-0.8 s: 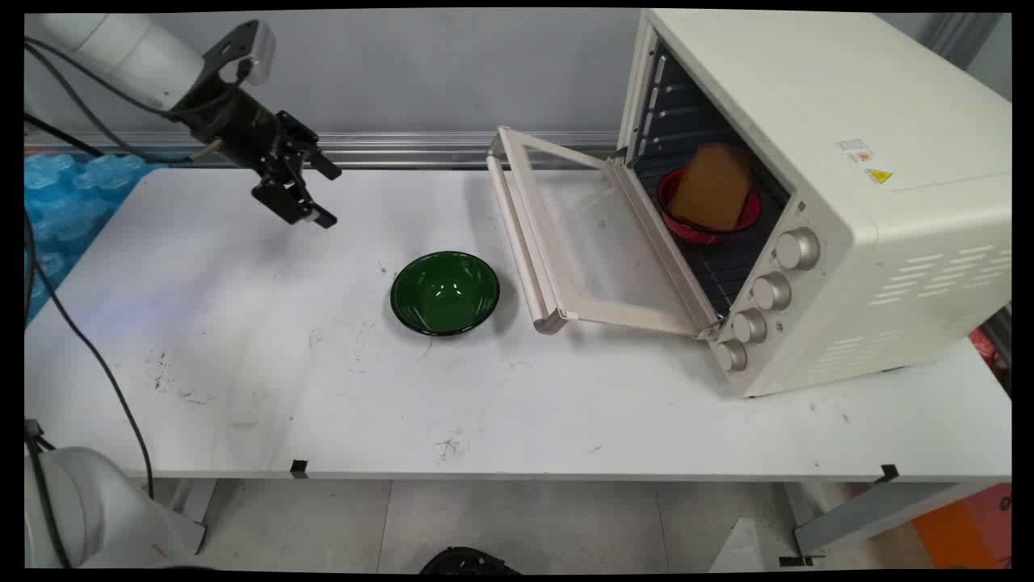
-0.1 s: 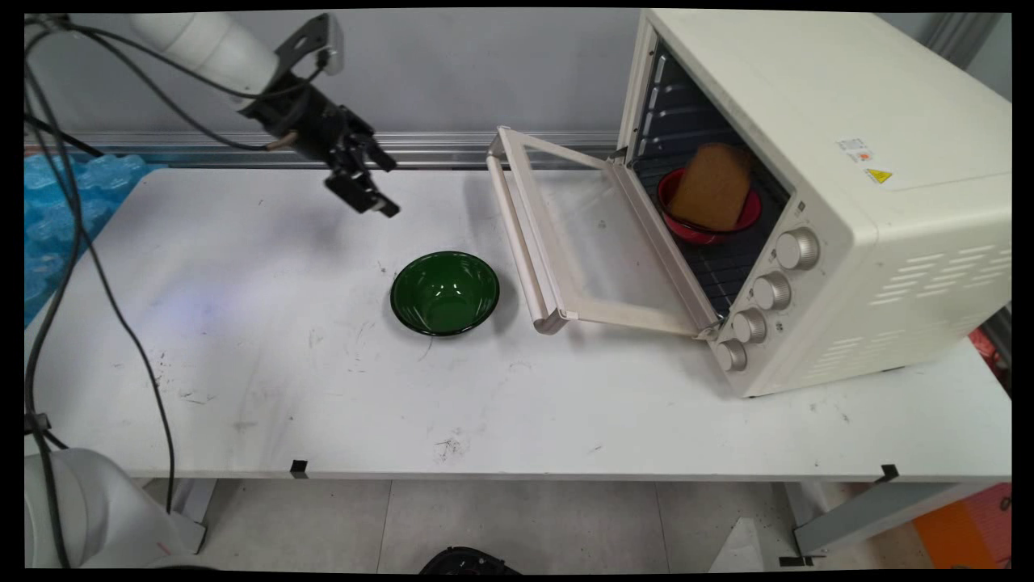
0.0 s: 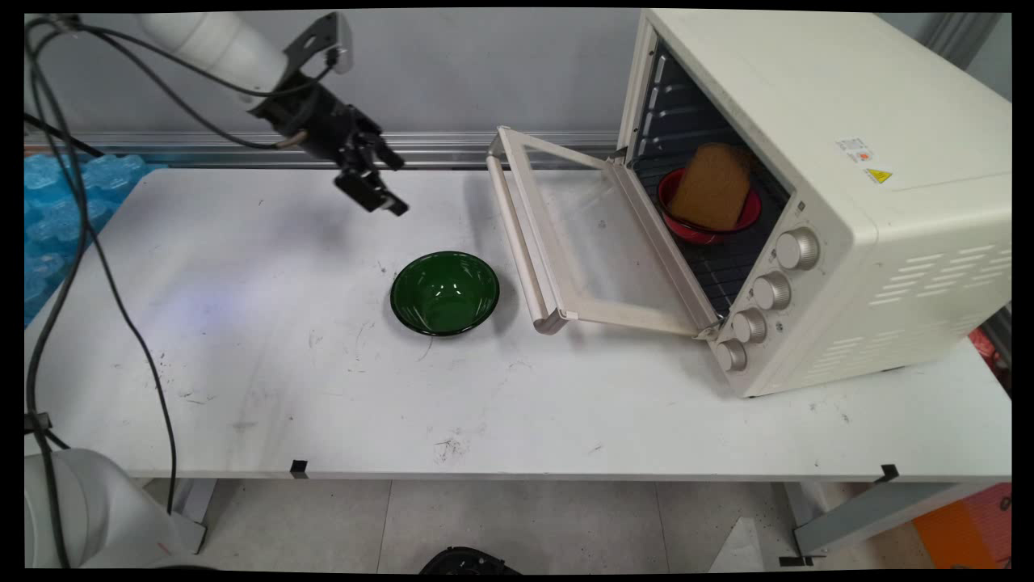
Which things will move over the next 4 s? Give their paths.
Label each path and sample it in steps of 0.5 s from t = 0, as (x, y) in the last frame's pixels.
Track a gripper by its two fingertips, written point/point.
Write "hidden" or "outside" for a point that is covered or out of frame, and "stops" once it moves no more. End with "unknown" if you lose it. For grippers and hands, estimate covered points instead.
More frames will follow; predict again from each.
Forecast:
toaster oven glass door: (593, 238) (593, 238) (593, 238) (593, 238) (593, 238) (595, 233) (603, 223) (611, 211) (624, 199)
black robot gripper: (404, 210)/(401, 163) (439, 204)/(440, 179) (472, 201)/(475, 194) (485, 216)/(488, 210) (496, 226)/(500, 220) (506, 227)/(509, 220) (520, 217)/(523, 210) (538, 199)/(541, 193) (559, 183)/(562, 176)

